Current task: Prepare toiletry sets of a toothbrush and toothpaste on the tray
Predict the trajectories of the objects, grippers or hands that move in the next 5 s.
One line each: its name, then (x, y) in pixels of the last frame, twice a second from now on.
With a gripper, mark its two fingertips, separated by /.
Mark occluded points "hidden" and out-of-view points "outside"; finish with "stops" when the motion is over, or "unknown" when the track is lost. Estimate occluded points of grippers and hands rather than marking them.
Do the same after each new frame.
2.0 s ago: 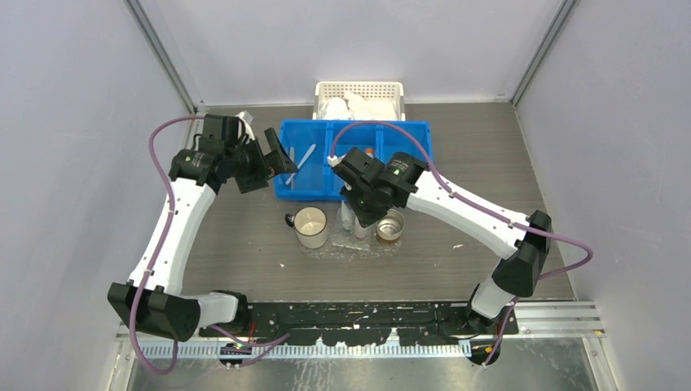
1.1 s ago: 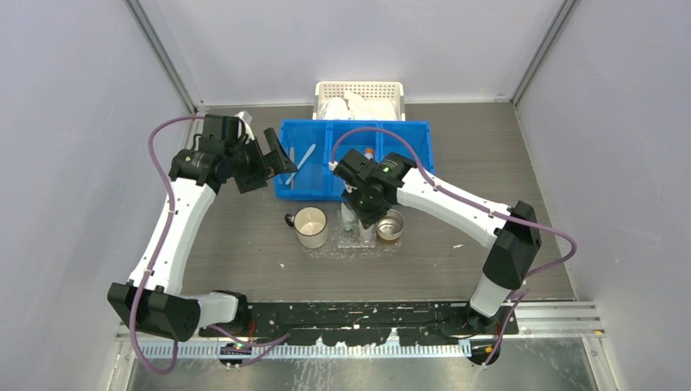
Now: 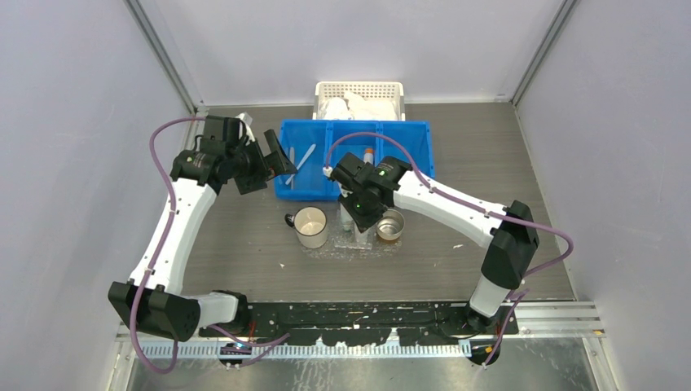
white toothpaste tube with orange cap: (367, 170) (367, 170) (367, 170) (367, 170) (370, 170) (373, 170) (374, 171) (373, 171) (371, 170) (366, 151) (360, 123)
robot's left gripper: (267, 184)/(295, 170) (267, 184)/(295, 170) (266, 184)/(295, 170) (266, 185)/(294, 171) (264, 188)/(292, 175) (266, 187)/(293, 173) (265, 187)/(293, 174) (263, 187)/(290, 173) (263, 187)/(290, 173) (270, 185)/(295, 169) (287, 170)/(305, 149)
robot's right gripper: (361, 231)/(364, 229) (358, 233)/(367, 226) (343, 205)/(371, 189) (335, 160)/(355, 156) (350, 171)/(370, 168) (356, 168)/(375, 165) (363, 167)/(380, 163) (367, 168)/(380, 166) (369, 165)/(375, 164) (370, 139)/(377, 138) (353, 115)/(360, 115)

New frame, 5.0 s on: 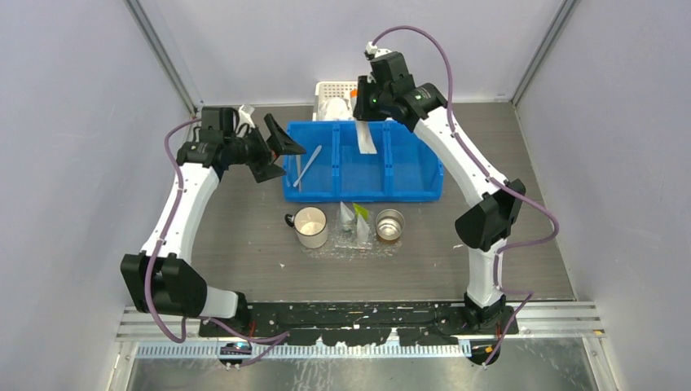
white toothpaste tube with orange cap: (362, 122) (329, 152) (312, 174) (309, 175) (304, 177) (301, 177) (302, 173) (305, 161) (308, 169) stops
robot's left gripper: (286, 171)/(305, 151) (289, 164)/(304, 140) (287, 166)/(303, 142) (289, 168)/(300, 150) (289, 166)/(298, 152) (291, 163)/(296, 156) (294, 162)/(299, 155) (302, 151)/(306, 144) (307, 163)/(311, 154) stops
robot's right gripper: (354, 115)/(361, 114) (311, 152)/(318, 150) (302, 165)/(309, 163) (295, 171)/(301, 169) (290, 167)/(296, 166) (288, 169)/(294, 168) (298, 178)/(319, 169) (316, 217)/(332, 191) (317, 207)/(331, 188) (317, 190)/(320, 187) (313, 189)/(318, 183)

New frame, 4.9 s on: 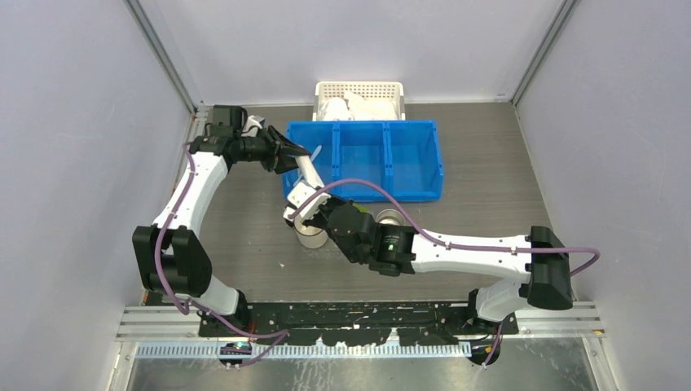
white toothpaste tube with orange cap: (310, 172) (309, 173) (309, 170) hidden (342, 178) (346, 208) (350, 222) (355, 226) (350, 225) stops
robot's left gripper: (308, 163)/(310, 155) (308, 164)/(311, 156) (308, 169)/(315, 142) (299, 167)/(311, 140) (272, 172)/(295, 153) (266, 179)/(291, 162) (259, 184)/(286, 168) (258, 185)/(286, 170) stops
robot's right gripper: (315, 188)/(318, 185) (313, 184)/(314, 183) (314, 181)/(314, 181) (319, 164)/(319, 163) (343, 154)/(343, 153) (357, 212)/(357, 212) (346, 217)/(347, 217) (356, 222)/(356, 221) (348, 218)/(348, 217) stops

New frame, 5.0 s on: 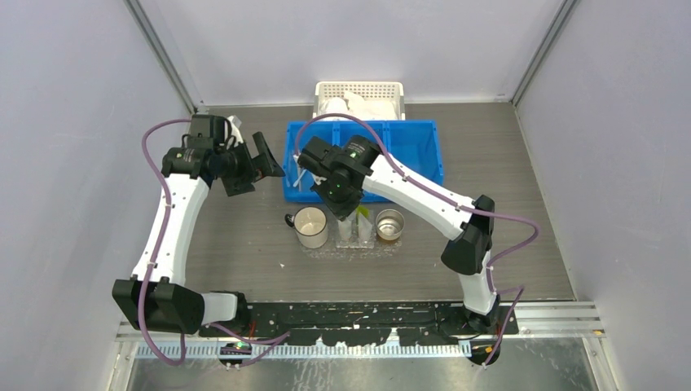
robot's left gripper: (255, 188)/(283, 173) (254, 188)/(283, 173) (254, 187)/(282, 173) (265, 156)/(289, 144) (299, 153)/(312, 153) (295, 155)/(307, 157) (298, 164)/(309, 166) stops
robot's right gripper: (343, 217)/(343, 217) (346, 222)/(346, 222) (338, 225)/(352, 215) (350, 174)/(369, 164) (371, 175)/(388, 169) (370, 174)/(386, 169) (369, 179)/(384, 174) (369, 178)/(384, 174) (369, 181)/(384, 177) stops

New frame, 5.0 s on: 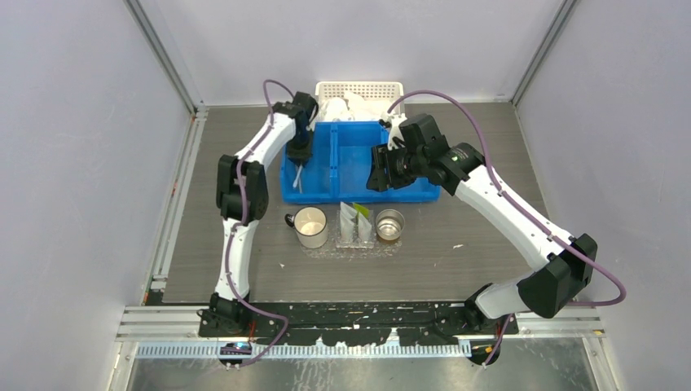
light blue toothbrush: (302, 165) (295, 160) (306, 185) (302, 210) (300, 226) (305, 230) stops
robot's left gripper: (301, 165)/(304, 165) (291, 159)/(295, 159) (306, 188)/(310, 188) (299, 219)/(303, 219) (298, 235)/(301, 235) (307, 230)/(316, 231) (296, 198)/(315, 198) (265, 204)/(290, 197) (257, 201)/(279, 191) (259, 196)/(281, 184) (264, 197)/(285, 186)
robot's right gripper: (368, 185)/(383, 181) (370, 189)/(384, 186) (374, 199)/(387, 195) (374, 203)/(387, 199) (372, 203)/(385, 200) (371, 204)/(384, 200) (356, 179)/(372, 176) (303, 161)/(320, 159) (301, 165)/(315, 165) (299, 171)/(313, 171) (308, 177)/(322, 176)

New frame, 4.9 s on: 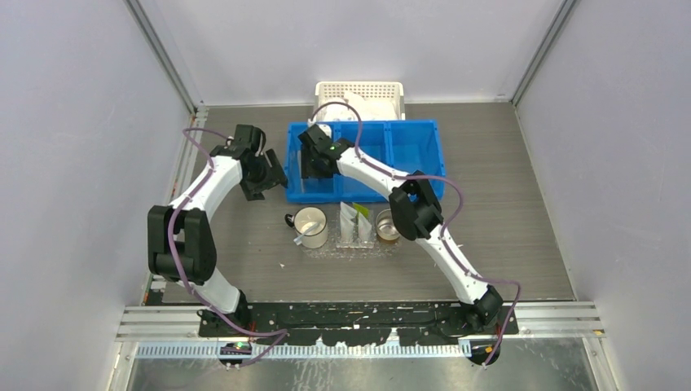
grey toothbrush: (301, 171) (309, 171) (307, 171) (308, 171) (313, 171) (317, 167) (318, 160) (336, 141) (388, 184) (411, 227) (399, 237)
robot's right gripper: (306, 177)/(319, 176) (305, 173)/(318, 172) (302, 177)/(314, 176) (307, 177)/(317, 176) (313, 176)/(317, 175) (318, 175)/(320, 175) (317, 157)/(318, 157) (329, 144)/(330, 144) (397, 182)/(399, 182) (411, 230)/(413, 230) (401, 243)/(402, 242)

